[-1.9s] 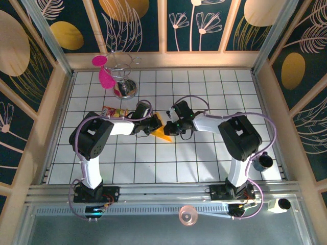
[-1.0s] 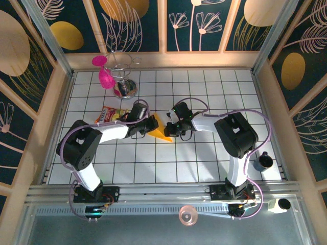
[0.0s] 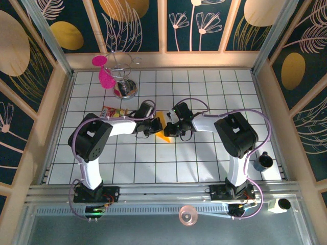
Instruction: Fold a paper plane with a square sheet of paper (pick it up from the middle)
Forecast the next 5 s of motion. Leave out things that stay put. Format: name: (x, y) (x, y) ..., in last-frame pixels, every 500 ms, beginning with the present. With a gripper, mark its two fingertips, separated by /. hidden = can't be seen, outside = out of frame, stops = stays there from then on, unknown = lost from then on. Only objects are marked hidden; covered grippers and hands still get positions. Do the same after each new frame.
robot's left gripper: (160, 128)/(160, 128) (156, 119)/(156, 119) (150, 112)/(150, 111) (148, 108)/(149, 108) (160, 120)/(160, 120) (159, 121)/(159, 121) (159, 121)/(159, 121) (159, 120)/(159, 120) (159, 120)/(159, 120) (154, 112)/(160, 110) (139, 122)/(149, 116)
robot's right gripper: (165, 136)/(165, 136) (165, 135)/(165, 135) (165, 135)/(166, 135) (167, 135)/(167, 135) (167, 137)/(167, 137) (166, 128)/(166, 128) (163, 131)/(163, 131) (166, 136)/(166, 136) (175, 147)/(175, 147) (172, 126)/(177, 126) (169, 119)/(174, 120)

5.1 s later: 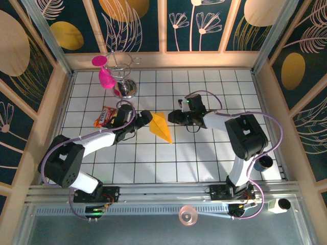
orange folded paper: (160, 126) (160, 126) (161, 115) (160, 108) (158, 107) (157, 105) (150, 103) (143, 104) (147, 114) (149, 117) (149, 117)
robot's left gripper: (139, 122)/(150, 115) (142, 120)/(152, 113) (146, 117)/(155, 111) (158, 111)/(162, 108) (161, 109)/(162, 108) (161, 109)/(161, 109) (151, 106)/(151, 106) (145, 112)/(146, 112) (147, 118)/(147, 118) (147, 119)/(149, 121) (155, 121)/(161, 122)
robot's right gripper: (167, 119)/(172, 120) (163, 122)/(165, 123) (165, 114)/(165, 114) (166, 105)/(166, 105) (165, 104)/(165, 104) (168, 104)/(169, 106) (187, 98)/(192, 100) (198, 102)/(204, 106) (200, 105)/(206, 109) (200, 107)/(205, 111) (200, 108)/(206, 112)

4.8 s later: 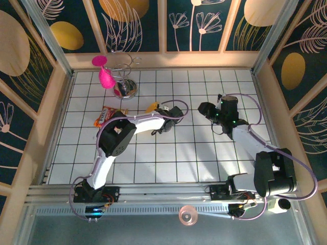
orange folded paper: (149, 116) (150, 117) (150, 118) (150, 118) (153, 120) (163, 124) (168, 127) stops
robot's left gripper: (149, 120)/(153, 121) (163, 122)/(173, 122) (141, 121)/(156, 118) (141, 120)/(154, 116) (142, 121)/(154, 117) (152, 125)/(160, 122) (161, 130)/(168, 126) stops
robot's right gripper: (200, 107)/(206, 111) (200, 107)/(207, 112) (198, 106)/(205, 111) (195, 106)/(203, 112) (194, 109)/(201, 114) (187, 114)/(193, 119) (180, 122)/(186, 128) (175, 128)/(180, 133) (173, 134)/(177, 139) (171, 132)/(173, 134) (171, 131)/(172, 133)

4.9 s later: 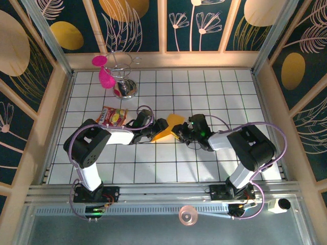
orange folded paper: (169, 128) (171, 126) (173, 122) (174, 122) (174, 122) (175, 123) (177, 125) (180, 127) (180, 128) (181, 130) (181, 131)
robot's left gripper: (160, 130)/(167, 125) (158, 128)/(166, 124) (154, 121)/(165, 123) (161, 129)/(169, 136) (166, 131)/(170, 135) (168, 132)/(170, 134) (171, 134)/(171, 134) (174, 136)/(174, 136) (178, 134)/(178, 134) stops
robot's right gripper: (171, 131)/(172, 133) (172, 132)/(172, 132) (177, 128)/(177, 128) (177, 126)/(177, 126) (177, 126)/(177, 126) (177, 126)/(177, 126) (185, 118)/(190, 126) (192, 117)/(198, 124) (188, 120)/(195, 125) (186, 124)/(193, 128) (185, 125)/(191, 130)

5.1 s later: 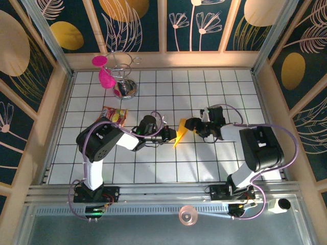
robot's left gripper: (178, 136)/(178, 136) (177, 137)/(177, 137) (177, 137)/(177, 137) (174, 137)/(176, 136) (170, 137)/(175, 136) (173, 139)/(178, 138) stops
robot's right gripper: (184, 125)/(191, 129) (182, 125)/(189, 129) (182, 126)/(189, 129) (182, 127)/(189, 130) (182, 127)/(189, 130) (182, 127)/(189, 130) (183, 127)/(189, 130) (183, 128)/(189, 130) (182, 126)/(189, 129) (180, 121)/(184, 123) (178, 129)/(180, 130)

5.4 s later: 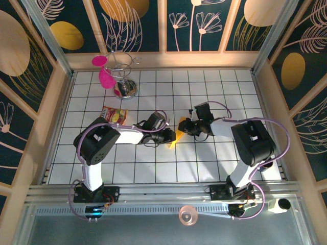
robot's left gripper: (173, 140)/(175, 139) (173, 140)/(175, 139) (173, 140)/(175, 139) (166, 137)/(170, 136) (174, 131)/(175, 131) (180, 131)/(180, 131) (177, 136)/(177, 136) (179, 134)/(179, 134) (178, 135)/(178, 135) (177, 137)/(177, 137) (175, 139)/(175, 139)

